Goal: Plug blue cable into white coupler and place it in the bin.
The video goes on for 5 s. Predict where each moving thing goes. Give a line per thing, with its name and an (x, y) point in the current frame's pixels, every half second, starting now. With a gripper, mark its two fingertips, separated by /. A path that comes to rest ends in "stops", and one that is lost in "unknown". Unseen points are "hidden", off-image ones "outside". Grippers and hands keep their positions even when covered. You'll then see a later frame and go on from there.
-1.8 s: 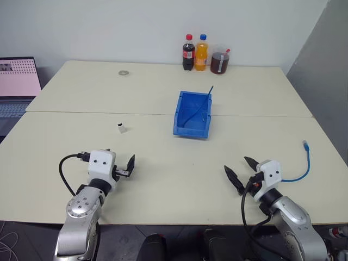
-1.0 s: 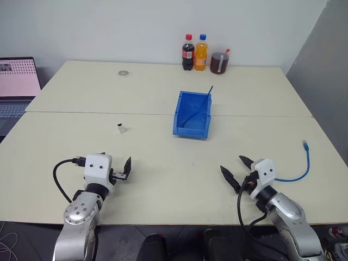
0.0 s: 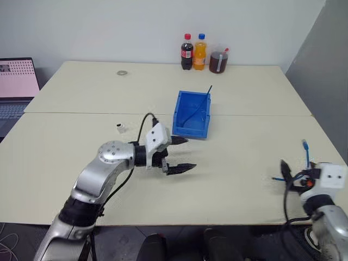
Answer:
blue ethernet cable: (305, 169) (305, 169) (307, 170) (306, 172) (241, 168) (210, 169) (205, 169) (205, 169) (205, 169) (209, 165) (227, 144)
left gripper: (189, 140)/(197, 165) (204, 146)/(207, 172) (206, 147)/(208, 173) (201, 148)/(204, 173) (149, 160)/(158, 180) (135, 166)/(146, 185) (146, 163)/(156, 183) (157, 165)/(164, 180) (166, 170)/(170, 177) (174, 169)/(175, 173) (183, 155)/(185, 158)
right gripper: (282, 159)/(309, 161) (300, 159)/(317, 154) (305, 160)/(312, 158) (303, 163)/(304, 160) (224, 161)/(224, 159) (191, 167)/(191, 164) (197, 181)/(195, 161) (201, 185)/(202, 160) (203, 186)/(207, 161) (203, 183)/(210, 159) (198, 162)/(207, 146)

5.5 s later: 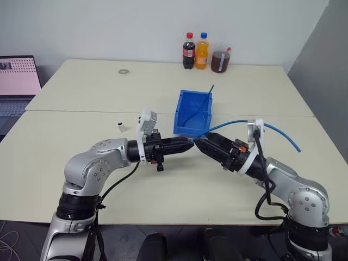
blue ethernet cable: (246, 123) (251, 119) (255, 115) (258, 112) (252, 117) (253, 114) (254, 114) (254, 114) (257, 116) stops
left gripper: (192, 140)/(194, 144) (193, 140)/(195, 144) (194, 141)/(195, 145) (194, 141)/(196, 145) (192, 142)/(194, 146) (191, 144)/(193, 148) (191, 144)/(193, 148) (189, 146)/(194, 155) (161, 141)/(174, 154) (125, 131)/(145, 138) (106, 124)/(130, 126)
right gripper: (194, 140)/(204, 134) (191, 137)/(199, 132) (190, 137)/(195, 133) (190, 136)/(192, 134) (193, 146)/(196, 141) (192, 142)/(196, 139) (191, 142)/(194, 139) (192, 142)/(194, 139) (199, 141)/(201, 138) (202, 139)/(204, 137) (203, 139)/(204, 136)

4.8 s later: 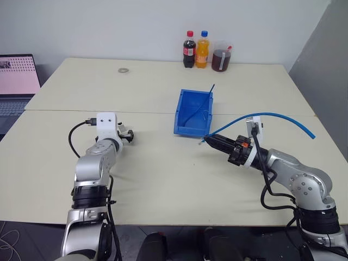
blue ethernet cable: (258, 116) (258, 116) (258, 116) (258, 117) (258, 117) (259, 131) (249, 147) (232, 159) (214, 172) (209, 174) (206, 179)
white coupler: (121, 128) hidden hidden hidden hidden (157, 146) (160, 152) (166, 164) (171, 175) stops
left gripper: (103, 124)/(127, 126) (108, 124)/(132, 126) (110, 126)/(132, 126) (112, 127)/(128, 126) (117, 128)/(125, 128) (139, 136)/(145, 140) (160, 149)/(164, 156) (166, 159)/(169, 168) (172, 170)/(174, 179) stops
right gripper: (203, 139)/(204, 136) (203, 139)/(204, 136) (203, 139)/(204, 136) (203, 139)/(205, 137) (203, 140)/(205, 137) (204, 153)/(206, 150) (197, 164)/(199, 161) (185, 169)/(187, 166) (174, 174)/(175, 171) stops

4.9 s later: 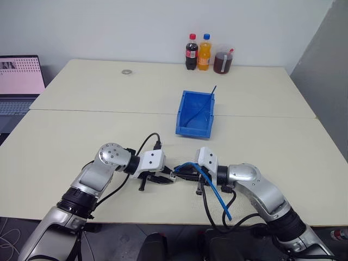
blue ethernet cable: (206, 178) (206, 180) (196, 184) (196, 187) (193, 187) (193, 189) (192, 191) (190, 192) (198, 180) (217, 134) (196, 120)
white coupler: (172, 177) (173, 177) (173, 177) (173, 178) (173, 178) (174, 178) (174, 178) (174, 178) (178, 171) (193, 139) (195, 132)
left gripper: (173, 172)/(174, 182) (173, 172)/(175, 182) (174, 172)/(176, 181) (174, 173)/(176, 182) (174, 173)/(176, 182) (175, 173)/(176, 182) (175, 173)/(176, 182) (174, 173)/(176, 182) (170, 166)/(173, 179) (153, 141)/(163, 160) (151, 127)/(165, 145)
right gripper: (173, 173)/(174, 169) (173, 173)/(175, 169) (171, 173)/(172, 169) (172, 175)/(173, 170) (170, 172)/(171, 169) (172, 173)/(173, 169) (172, 175)/(173, 170) (171, 174)/(172, 171) (176, 167)/(178, 163) (194, 136)/(197, 132) (205, 126)/(211, 119)

